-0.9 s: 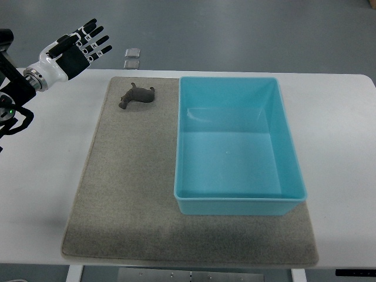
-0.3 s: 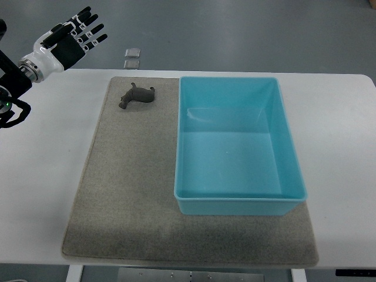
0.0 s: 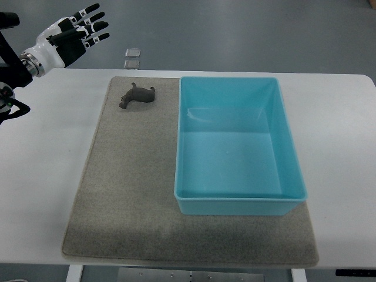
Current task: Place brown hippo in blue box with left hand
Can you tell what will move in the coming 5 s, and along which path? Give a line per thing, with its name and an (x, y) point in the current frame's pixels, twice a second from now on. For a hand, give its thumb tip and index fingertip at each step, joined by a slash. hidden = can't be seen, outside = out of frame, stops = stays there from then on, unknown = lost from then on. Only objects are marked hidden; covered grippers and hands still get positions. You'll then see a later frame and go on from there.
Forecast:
brown toy hippo: (138, 95) (138, 95) (138, 95) (138, 95) (138, 95) (138, 96) (138, 96) (139, 96) (139, 93) (135, 79) (151, 59)
left robot hand: (107, 24)/(99, 5) (118, 56)/(115, 16) (123, 83)/(133, 40) (130, 99)/(144, 61) (136, 106)/(150, 76) (139, 104)/(151, 86) (139, 102)/(150, 90) (139, 101)/(149, 90) (140, 97)/(150, 86) (136, 83)/(145, 72) (153, 63)/(164, 51)

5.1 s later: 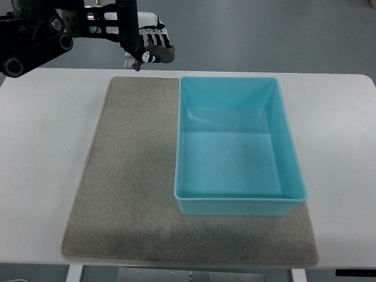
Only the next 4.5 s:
brown toy hippo: (155, 55) (216, 82) (227, 121) (233, 133) (231, 146) stops
left robot hand: (157, 59)/(168, 48) (216, 89)/(233, 78) (225, 128)/(242, 119) (231, 135)/(252, 120) (219, 123)/(257, 82) (177, 92)/(203, 62) (135, 61)/(149, 42) (101, 37)/(106, 27) (96, 40)/(103, 32) (93, 38)/(100, 30)

